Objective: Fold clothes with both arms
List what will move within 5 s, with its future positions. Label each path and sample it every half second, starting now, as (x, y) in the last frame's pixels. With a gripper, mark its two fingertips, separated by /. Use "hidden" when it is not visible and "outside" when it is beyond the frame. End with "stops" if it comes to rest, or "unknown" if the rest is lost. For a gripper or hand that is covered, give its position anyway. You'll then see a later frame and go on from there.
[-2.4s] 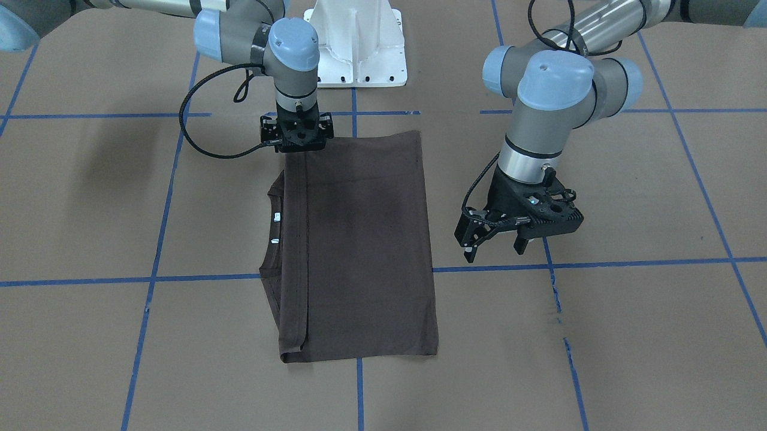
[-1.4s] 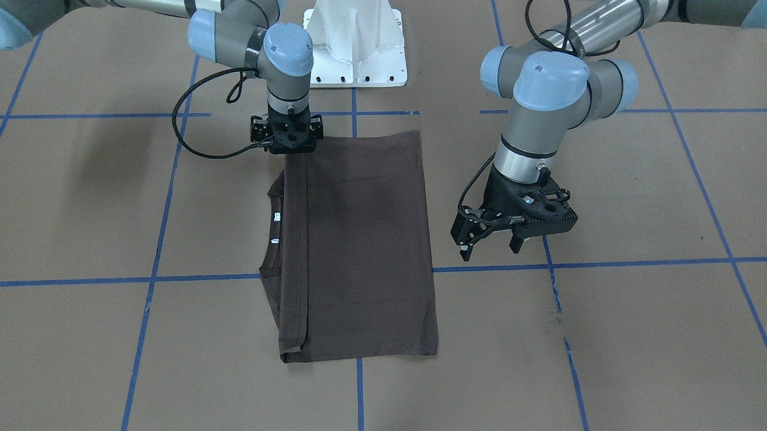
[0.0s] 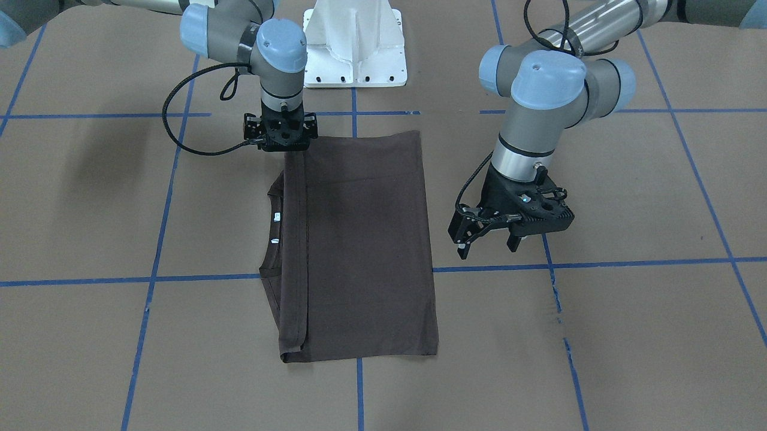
robot's right gripper: (300, 146)/(261, 147) (307, 145)/(268, 147) (303, 144)/(265, 146) (278, 152)/(238, 153) (265, 154)/(224, 155) (284, 152)/(242, 155) (296, 154)/(255, 159) (301, 154)/(262, 159) (300, 154)/(261, 159) (292, 158)/(253, 162) (269, 166)/(229, 168)

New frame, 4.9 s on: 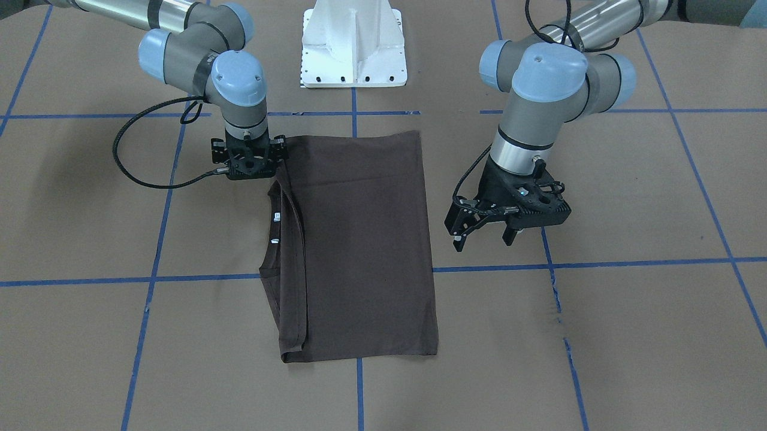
dark brown T-shirt: (354, 248) (354, 248) (354, 248) (354, 248) (354, 248) (354, 248) (351, 247) (345, 245) (339, 243) stops
robot's right gripper: (272, 165)/(233, 168) (261, 163)/(220, 167) (290, 163)/(248, 172) (306, 183)/(269, 195) (299, 196)/(280, 202) (296, 199)/(289, 201) (288, 202)/(288, 202) (261, 199)/(261, 199) (258, 191)/(239, 195) (288, 207)/(246, 216) (290, 243)/(246, 254)

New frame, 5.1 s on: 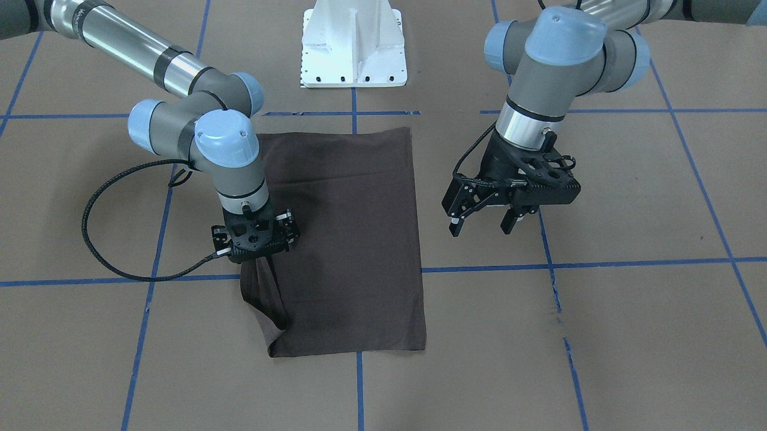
robot's left gripper: (502, 234)/(454, 235) (498, 227)/(450, 227) (497, 226)/(449, 226) (497, 225)/(449, 225) (469, 186)/(431, 193) (425, 142)/(394, 154) (412, 128)/(383, 138) (413, 130)/(386, 140) (417, 133)/(393, 142) (415, 135)/(394, 143) (405, 138)/(400, 140)
robot's right gripper: (285, 249)/(242, 260) (266, 273)/(222, 285) (253, 283)/(206, 296) (239, 291)/(190, 305) (246, 258)/(198, 272) (252, 210)/(208, 219) (273, 189)/(230, 199) (280, 184)/(237, 194) stops

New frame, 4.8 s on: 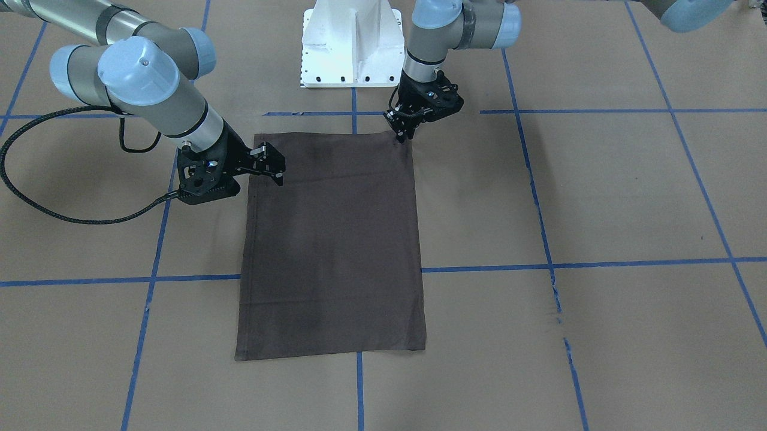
robot's right gripper: (280, 183)/(237, 193) (279, 183)/(236, 192) (301, 170)/(261, 171) (315, 158)/(281, 147) (302, 154)/(271, 139) (296, 151)/(265, 136) (297, 148)/(266, 133) (296, 145)/(274, 134) (291, 141)/(283, 138) stops

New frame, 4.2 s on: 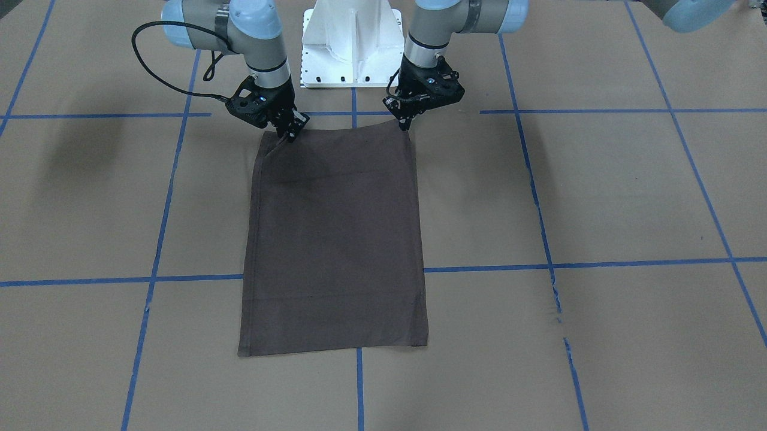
robot's left gripper: (403, 130)/(403, 130) (403, 130)/(402, 130) (404, 131)/(403, 131) (404, 131)/(403, 131) (404, 131)/(403, 131) (404, 131)/(404, 131) (404, 131)/(403, 131) (403, 130)/(403, 130) (403, 130)/(402, 130) (397, 114)/(397, 114) (394, 71)/(394, 71)
robot's right gripper: (292, 141)/(283, 136) (289, 138)/(288, 138) (297, 141)/(279, 132) (301, 142)/(270, 127) (300, 142)/(271, 127) (298, 142)/(275, 130) (300, 141)/(278, 130) (297, 138)/(289, 134) (297, 137)/(296, 137) (301, 129)/(300, 128) (307, 98)/(306, 98)

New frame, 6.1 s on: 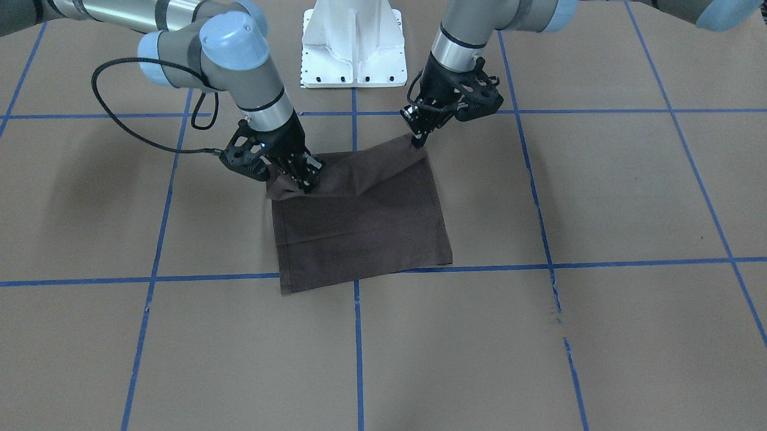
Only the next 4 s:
dark brown T-shirt: (358, 218) (357, 232) (356, 246) stops
robot's left gripper: (416, 147)/(416, 147) (442, 245)/(441, 246) (484, 285)/(458, 295) (533, 285)/(493, 293) (703, 264)/(652, 260) outside outside outside outside
robot's right gripper: (309, 188)/(308, 188) (319, 278)/(317, 277) (306, 318)/(281, 307) (238, 351)/(191, 341) (29, 344)/outside outside outside outside outside

